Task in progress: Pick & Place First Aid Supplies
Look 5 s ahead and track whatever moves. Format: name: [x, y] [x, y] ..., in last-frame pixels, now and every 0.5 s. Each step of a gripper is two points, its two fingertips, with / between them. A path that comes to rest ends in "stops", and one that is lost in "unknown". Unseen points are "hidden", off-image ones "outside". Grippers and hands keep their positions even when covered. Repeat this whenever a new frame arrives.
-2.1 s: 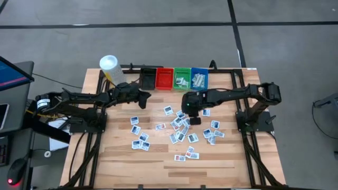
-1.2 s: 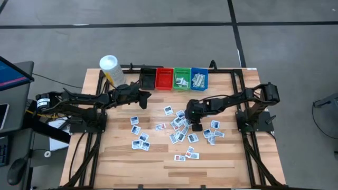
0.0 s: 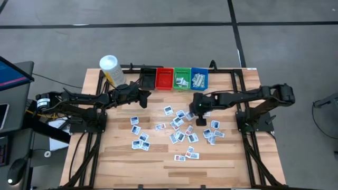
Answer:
white and blue wipe packet: [190, 115] [187, 103] [184, 91] [182, 80] [184, 81] stops
robot's left gripper: [150, 92]/[151, 93] [148, 89]/[150, 91] [145, 84]/[147, 85] [144, 82]/[146, 83] [146, 84]/[147, 85] [148, 88]/[150, 89] [149, 89]/[150, 90] [149, 90]/[151, 92] stops
robot's right gripper: [191, 113]/[191, 113] [181, 84]/[181, 83] [182, 75]/[182, 75] [184, 78]/[184, 77] [184, 88]/[185, 85] [192, 109]/[192, 106] [197, 132]/[196, 129] [197, 133]/[196, 130] [196, 134]/[196, 131] [192, 137]/[192, 134] [193, 136]/[193, 135]

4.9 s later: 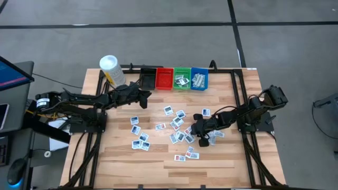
white and blue wipe packet: [190, 138] [194, 137] [193, 129] [189, 118] [186, 100] [184, 83] [180, 79] stops
robot's left gripper: [150, 92]/[152, 93] [150, 92]/[152, 93] [150, 92]/[152, 93] [150, 92]/[152, 93] [148, 88]/[150, 89] [145, 84]/[147, 85] [145, 84]/[147, 85] [145, 84]/[147, 85] [145, 84]/[147, 85] [149, 90]/[151, 91] [154, 102]/[155, 104]
robot's right gripper: [193, 136]/[193, 135] [197, 135]/[197, 135] [195, 126]/[195, 126] [191, 114]/[191, 114] [187, 96]/[187, 96] [187, 78]/[187, 78] [184, 77]/[184, 77] [184, 78]/[184, 78] [180, 82]/[182, 79] [179, 97]/[179, 93] [181, 122]/[179, 118]

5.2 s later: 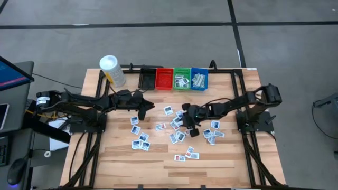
white and blue wipe packet: [178, 121] [178, 121] [179, 122] [180, 124] [181, 125] [181, 125] [181, 125] [181, 125] [174, 119] [174, 101] [178, 85]
robot's left gripper: [154, 104]/[155, 106] [155, 117]/[155, 119] [155, 115]/[155, 117] [154, 115]/[155, 117] [154, 116]/[155, 119] [154, 116]/[155, 118] [154, 116]/[155, 118] [154, 116]/[155, 118] [154, 116]/[155, 118] [153, 108]/[154, 110] [150, 95]/[152, 97]
robot's right gripper: [180, 126]/[179, 122] [179, 127]/[179, 123] [183, 127]/[183, 123] [186, 128]/[185, 127] [184, 128]/[184, 128] [183, 129]/[183, 126] [184, 130]/[184, 128] [183, 129]/[183, 129] [175, 122]/[175, 122] [172, 106]/[172, 106] [176, 87]/[176, 87]

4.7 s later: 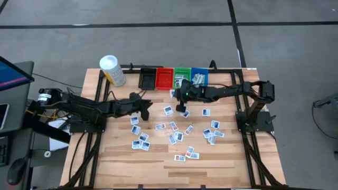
white and blue wipe packet: [174, 93] [180, 80] [184, 78] stops
robot's left gripper: [152, 101]/[153, 103] [150, 94]/[152, 96] [149, 92]/[151, 94] [150, 94]/[152, 95] [150, 94]/[151, 96] [150, 94]/[151, 95] [150, 94]/[152, 95] [150, 94]/[151, 95] [151, 97]/[152, 98] stops
robot's right gripper: [173, 97]/[173, 97] [179, 82]/[179, 82] [183, 80]/[183, 80] [185, 77]/[185, 77] [185, 77]/[185, 77] [185, 76]/[186, 75] [175, 88]/[176, 86] [171, 107]/[170, 105] [170, 110]/[169, 108] [171, 112]/[170, 109] [171, 115]/[170, 110]

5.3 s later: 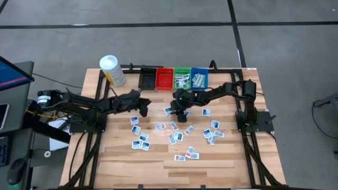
white and blue wipe packet: [168, 110] [170, 111] [168, 106] [166, 101] [173, 91] [180, 81] [184, 76] [183, 77] [181, 79] stops
robot's right gripper: [172, 115]/[171, 112] [171, 112]/[171, 111] [169, 105]/[169, 105] [168, 103]/[168, 103] [170, 89]/[170, 89] [184, 76]/[184, 76] [184, 77]/[184, 76] [183, 76]/[184, 73] [180, 81]/[181, 77] [177, 90]/[177, 86] [180, 106]/[179, 103]

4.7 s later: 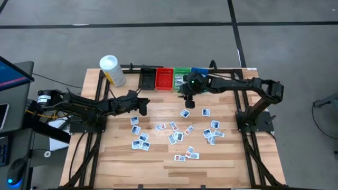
robot's left gripper: [149, 99]/[150, 101] [150, 104]/[152, 105] [152, 118]/[153, 120] [151, 124]/[152, 126] stops
robot's right gripper: [178, 97]/[177, 93] [179, 111]/[178, 107] [178, 124]/[178, 120] [180, 136]/[180, 132] [179, 140]/[179, 136] [180, 139]/[180, 137] [180, 138]/[180, 138] [178, 135]/[178, 135] [179, 137]/[180, 132] [179, 139]/[179, 136] [178, 139]/[178, 138]

